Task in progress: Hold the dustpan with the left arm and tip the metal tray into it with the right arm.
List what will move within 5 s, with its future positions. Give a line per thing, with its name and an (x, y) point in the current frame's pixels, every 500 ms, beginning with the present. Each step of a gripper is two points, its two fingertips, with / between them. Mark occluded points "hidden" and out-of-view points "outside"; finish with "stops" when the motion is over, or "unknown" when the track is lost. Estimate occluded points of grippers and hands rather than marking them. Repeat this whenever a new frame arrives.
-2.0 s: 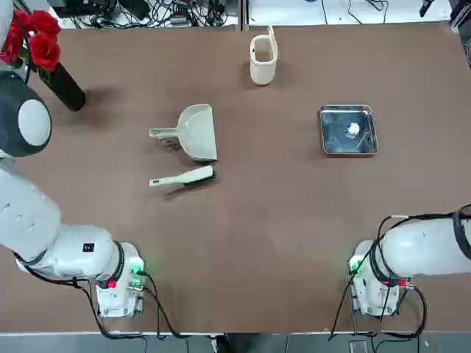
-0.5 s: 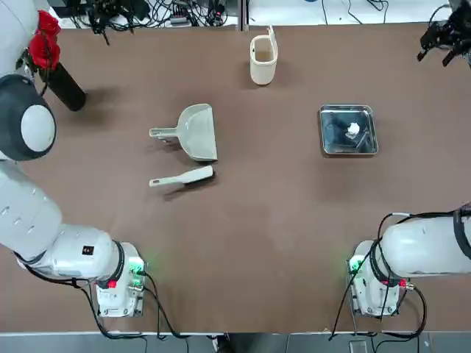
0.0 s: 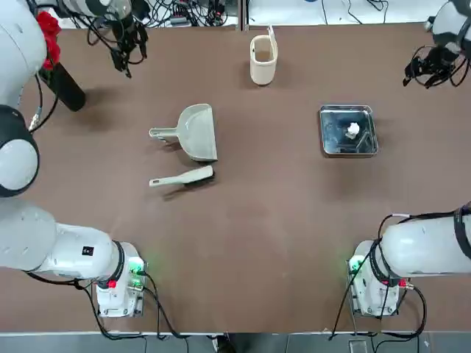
pale green dustpan: (194, 132) (194, 132) (194, 132) (194, 132) (194, 132) (194, 132) (194, 132) (194, 132) (193, 131) (199, 124) (218, 116)
crumpled white paper ball: (353, 129) (353, 129) (353, 129) (353, 129) (353, 129) (353, 129) (353, 129) (354, 127) (355, 127) (354, 124) (355, 119)
left gripper: (130, 78)/(127, 68) (146, 101)/(144, 92) (160, 126)/(158, 116) (161, 135)/(160, 123) (163, 145)/(162, 130) (163, 146)/(163, 130) (164, 142)/(163, 134) (165, 140)/(164, 133) (165, 136)/(165, 129) (169, 128)/(170, 120) (188, 118)/(189, 111)
right gripper: (404, 85)/(427, 88) (397, 99)/(417, 100) (385, 117)/(404, 117) (373, 125)/(388, 126) (361, 132)/(372, 135) (360, 133)/(372, 138) (366, 130)/(371, 132) (366, 125)/(371, 127) (366, 121)/(371, 123) (366, 114)/(371, 116) (368, 106)/(373, 108)

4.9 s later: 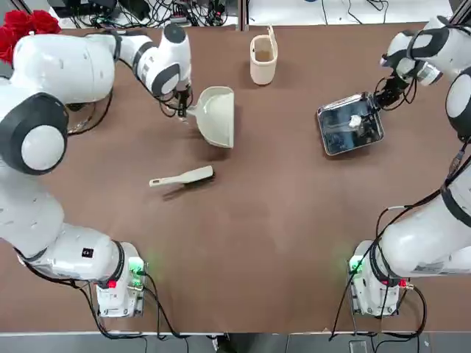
pale green dustpan: (212, 115) (241, 117) (262, 121) (269, 128) stops
metal tray: (350, 124) (349, 113) (344, 103) (334, 100) (324, 106) (313, 114) (308, 116) (306, 114) (306, 110) stops
crumpled white paper ball: (355, 121) (354, 110) (347, 101) (324, 98) (297, 103) (286, 111) (282, 111) (284, 111) (285, 107) (275, 109) (266, 124)
left gripper: (182, 118)/(183, 110) (213, 121)/(213, 114) (236, 125)/(236, 118) (244, 132)/(244, 125) stops
right gripper: (368, 108)/(373, 110) (368, 99)/(374, 101) (366, 88)/(371, 91) (358, 81)/(363, 83) (347, 81)/(352, 83) (333, 87)/(338, 89) (322, 86)/(327, 88) (313, 85)/(318, 87) (308, 79)/(313, 81) (305, 74)/(310, 76) (305, 72)/(310, 75)

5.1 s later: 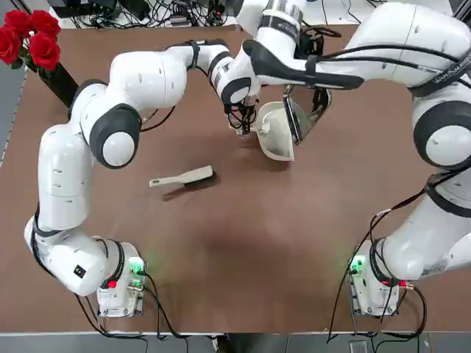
pale green dustpan: (271, 130) (267, 125) (257, 116) (243, 108) (228, 89) (222, 68) (223, 57) (230, 53) (230, 45) (229, 38) (226, 25)
metal tray: (306, 107) (312, 97) (319, 78) (328, 56) (343, 50) (362, 68) (368, 90) (364, 115) (357, 126) (354, 135) (350, 138)
crumpled white paper ball: (264, 128) (260, 122) (251, 113) (237, 103) (223, 85) (217, 65) (218, 54) (224, 51) (222, 43) (222, 35) (215, 22)
left gripper: (247, 134)/(247, 126) (243, 128)/(243, 121) (232, 117)/(232, 110) (215, 105)/(216, 98) (199, 88)/(199, 81) (191, 68)/(191, 60) (192, 59)/(191, 51) (198, 58)/(197, 50) (199, 52)/(197, 44) (199, 43)/(198, 35) (196, 33)/(195, 25)
right gripper: (305, 72)/(310, 74) (317, 60)/(322, 63) (332, 41)/(337, 43) (350, 21)/(356, 23) (373, 20)/(378, 22) (392, 46)/(397, 48) (396, 74)/(400, 78) (389, 105)/(392, 109) (382, 118)/(386, 122) (375, 127)/(379, 130) (370, 130)/(374, 133)

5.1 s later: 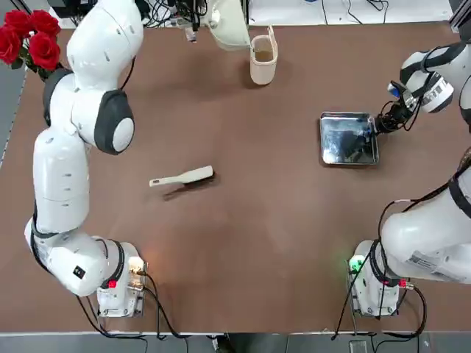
pale green dustpan: (225, 23) (227, 17) (231, 17) (234, 17) (236, 20) (236, 18) (239, 18) (241, 19) (243, 20) (245, 21) (247, 22)
crumpled white paper ball: (214, 20) (223, 27) (231, 34) (239, 38) (241, 40) (240, 37) (242, 38) (243, 39) (244, 39) hidden hidden
left gripper: (195, 31)/(194, 24) (200, 27)/(198, 20) (206, 25)/(204, 18) (209, 21)/(208, 13) (213, 18)/(212, 10) (215, 14)/(213, 7) outside outside outside outside outside
right gripper: (369, 130)/(373, 133) (369, 130)/(373, 133) (368, 128)/(372, 132) (367, 126)/(371, 131) (366, 124)/(370, 130) (364, 121)/(369, 129) (373, 106)/(386, 111) (384, 91)/(397, 94) (393, 76)/(408, 78) (401, 60)/(419, 63) (408, 43)/(431, 48)

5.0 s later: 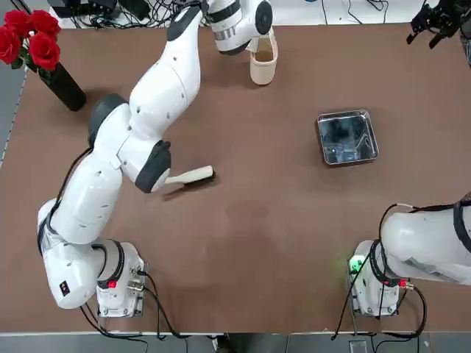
pale green dustpan: (247, 22) (247, 23) (248, 23) (248, 23) (244, 12) (227, 15) (207, 37) (201, 74) (199, 112) (201, 122) (203, 125)
left gripper: outside outside outside outside outside (196, 16)/(197, 9) (176, 42)/(177, 34) (170, 76)/(171, 68) (169, 111)/(170, 103) (171, 121)/(173, 114) (175, 125)/(176, 117)
right gripper: (408, 43)/(431, 48) (421, 26)/(446, 29) (417, 22)/(444, 25) (419, 19)/(447, 23) (408, 20)/(436, 21) (399, 22)/(427, 21) (394, 22)/(422, 21) (395, 24)/(423, 23) (397, 25)/(426, 26) stops

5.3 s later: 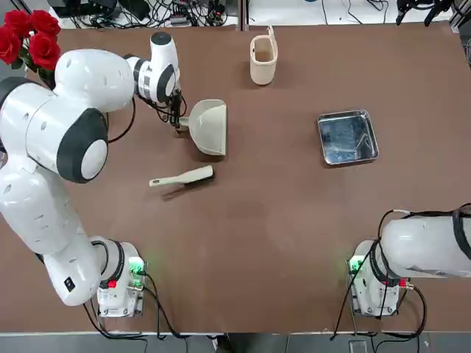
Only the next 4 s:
left gripper: (177, 127)/(178, 120) (176, 129)/(177, 121) (174, 135)/(176, 118) (168, 108)/(169, 95) (150, 80)/(149, 69) outside outside outside outside
right gripper: (398, 24)/(427, 26) (397, 24)/(425, 24) (399, 23)/(427, 24) (402, 20)/(430, 22) (402, 19)/(431, 20) (402, 17)/(431, 19) stops

